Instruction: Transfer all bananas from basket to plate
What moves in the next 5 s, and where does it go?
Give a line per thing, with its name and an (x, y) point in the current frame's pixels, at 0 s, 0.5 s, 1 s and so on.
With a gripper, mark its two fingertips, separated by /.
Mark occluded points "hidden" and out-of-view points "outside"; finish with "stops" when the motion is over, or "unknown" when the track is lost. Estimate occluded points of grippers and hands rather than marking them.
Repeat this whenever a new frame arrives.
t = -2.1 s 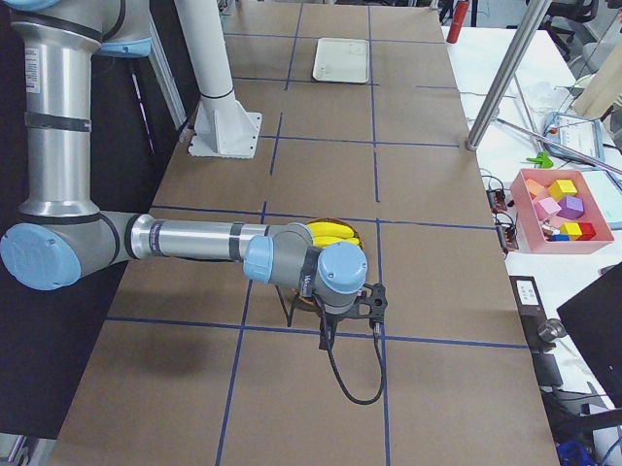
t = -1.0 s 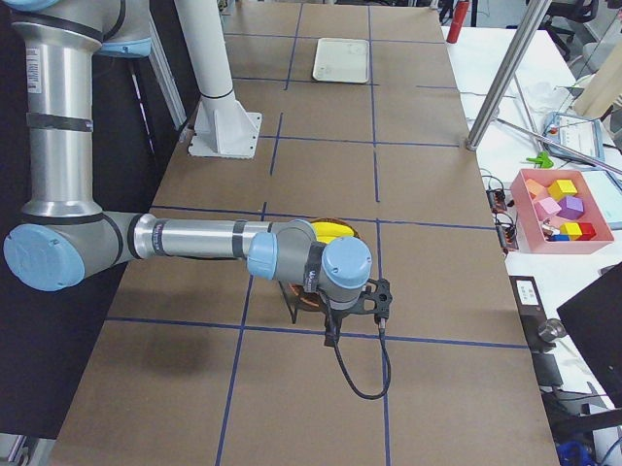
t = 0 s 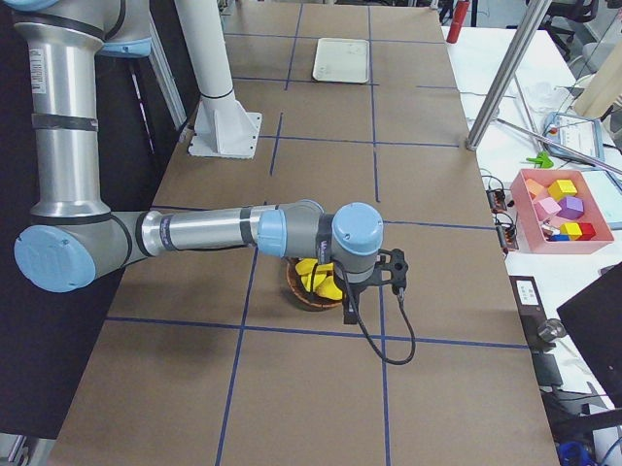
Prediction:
yellow banana: hidden (324, 232) (324, 232) (324, 232) (324, 232) (324, 232) (324, 232) (324, 232) (328, 218) (340, 183) (351, 148)
robot's left gripper: outside outside outside outside outside outside outside outside outside outside (357, 0)/(359, 6)
robot's right gripper: (348, 281)/(348, 316) (362, 238)/(369, 270) (352, 197)/(357, 225) (337, 199)/(341, 224) (318, 208)/(322, 231) (311, 212)/(315, 234) (310, 220)/(313, 241) (311, 222)/(313, 239) (311, 223)/(312, 232) (314, 189)/(315, 199) (334, 143)/(334, 153)

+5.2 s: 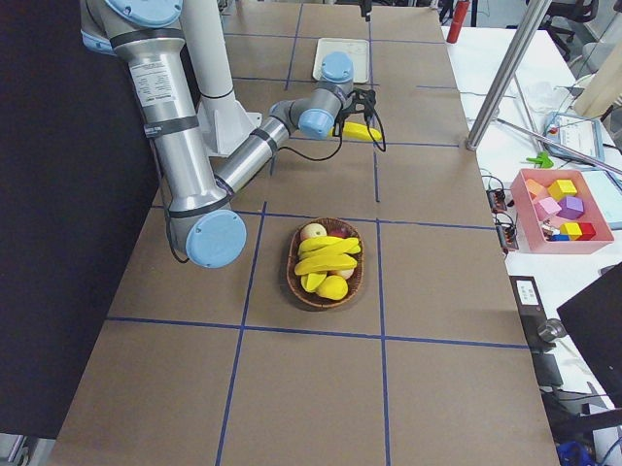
yellow banana: (357, 131) (348, 114) (340, 98) (336, 92) (334, 90) (334, 89) (337, 87) (341, 85) (344, 77) (347, 56) (346, 46)
robot's left gripper: (363, 17)/(367, 21) (363, 43)/(372, 41) (356, 62)/(369, 53) (349, 80)/(359, 71) (341, 91)/(347, 83) (333, 97)/(339, 91) (334, 98)/(336, 95) (336, 97)/(338, 94) (354, 85)/(357, 83) (357, 61)/(359, 63) (350, 44)/(351, 47)
robot's right gripper: (340, 124)/(339, 134) (332, 101)/(331, 111) (322, 87)/(322, 98) (318, 88)/(318, 98) (315, 84)/(315, 94) (314, 84)/(314, 94) (314, 85)/(314, 94) (313, 80)/(312, 100) (315, 80)/(314, 105) (332, 107)/(330, 131) (337, 128)/(338, 150)

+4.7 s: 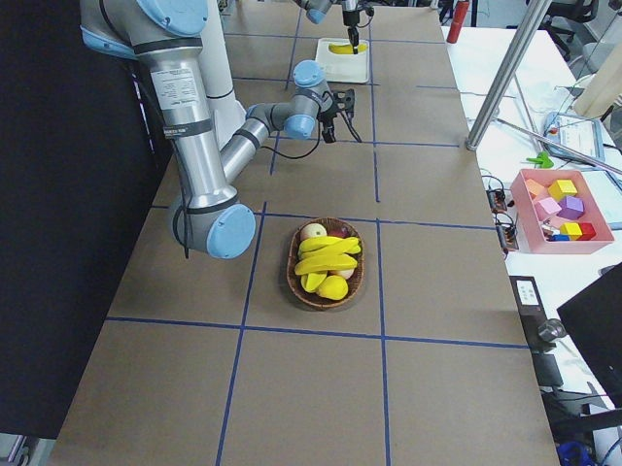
yellow banana: (326, 264) (326, 264) (326, 264) (326, 264) (326, 264) (326, 264) (326, 264) (326, 264) (326, 264) (329, 256) (343, 221)
robot's left gripper: (354, 53)/(355, 55) (349, 43)/(350, 46) (349, 42)/(350, 45) (349, 39)/(350, 46) (349, 36)/(351, 43) stops
robot's right gripper: (335, 117)/(334, 139) (338, 129)/(339, 151) (340, 139)/(341, 161) (345, 160)/(349, 182) (345, 198)/(352, 222) (334, 233)/(342, 260) (318, 246)/(325, 273) (311, 252)/(317, 278) (309, 255)/(314, 280) (309, 262)/(312, 273) (308, 253)/(311, 264)

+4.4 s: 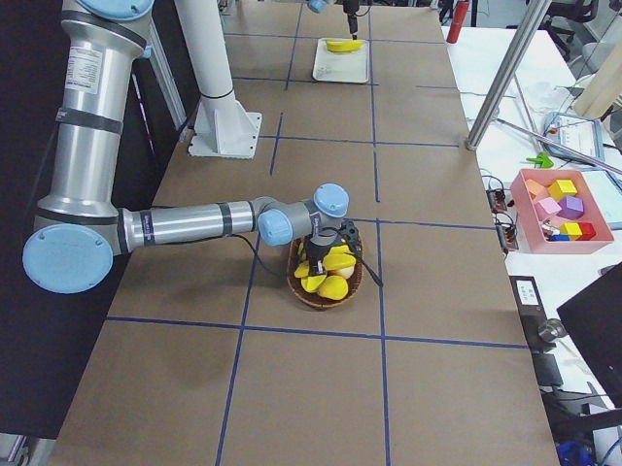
yellow banana: (326, 264) (340, 229) (354, 194) (368, 158) (355, 125) (340, 97) (336, 94) (334, 94) (333, 93) (335, 91) (337, 83)
robot's left gripper: (352, 34)/(354, 40) (352, 34)/(354, 40) (353, 34)/(355, 39) (363, 37)/(369, 40) (364, 51)/(373, 47) (356, 65)/(364, 58) (341, 88)/(347, 80) (336, 95)/(342, 87) (336, 98)/(339, 94) (335, 96)/(337, 94) (348, 91)/(351, 90)
robot's right gripper: (309, 262)/(312, 274) (308, 256)/(311, 267) (322, 234)/(325, 246) (353, 163)/(354, 174) (339, 111)/(339, 121) (320, 97)/(321, 107) (317, 94)/(319, 104) (314, 93)/(316, 103) (314, 92)/(315, 102) (315, 86)/(316, 103) (315, 77)/(318, 101)

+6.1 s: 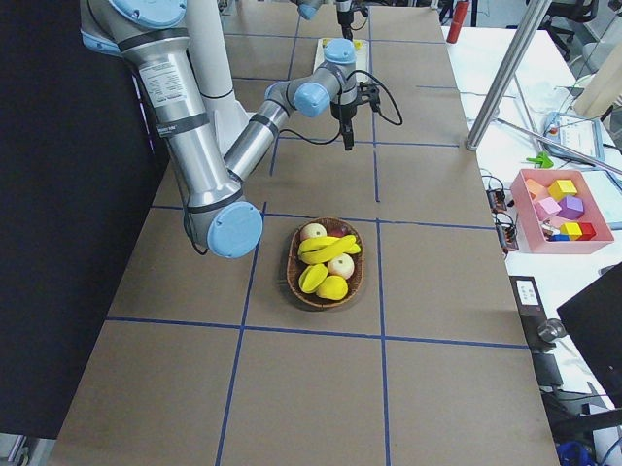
robot's left gripper: (347, 48)/(349, 51) (347, 47)/(348, 51) (346, 43)/(350, 52) (347, 43)/(351, 51) (349, 47)/(354, 55) (348, 53)/(353, 62) (348, 54)/(354, 62) (348, 55)/(353, 63) (347, 57)/(352, 65) stops
robot's right gripper: (343, 128)/(348, 148) (348, 139)/(354, 158) (349, 146)/(354, 166) (334, 169)/(340, 190) (320, 195)/(325, 217) (318, 205)/(318, 227) (327, 214)/(322, 237) (327, 226)/(322, 250) (324, 228)/(319, 251) (322, 233)/(318, 252) (321, 236)/(318, 250)

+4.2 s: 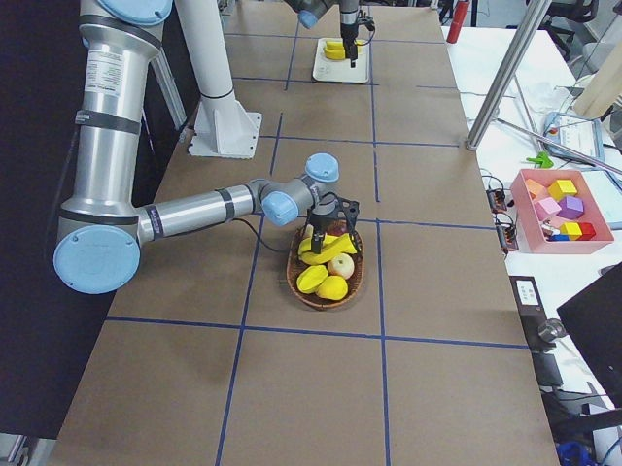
yellow banana: (329, 245) (329, 245) (329, 245) (328, 240) (328, 224) (345, 175) (355, 125) (350, 94) (334, 83) stops
robot's left gripper: (348, 59)/(353, 67) (348, 59)/(353, 68) (348, 59)/(353, 68) (348, 60)/(353, 68) (348, 60)/(353, 68) (348, 60)/(353, 68) (351, 65)/(360, 68) (348, 68)/(358, 63) (345, 75)/(356, 69) (338, 83)/(348, 77) (329, 88)/(337, 83)
robot's right gripper: (323, 230)/(318, 252) (321, 236)/(318, 250) (321, 237)/(319, 249) (320, 235)/(319, 244) (317, 218)/(316, 228) (334, 174)/(333, 184) (347, 115)/(346, 125) (329, 87)/(329, 96) (313, 78)/(313, 88) stops

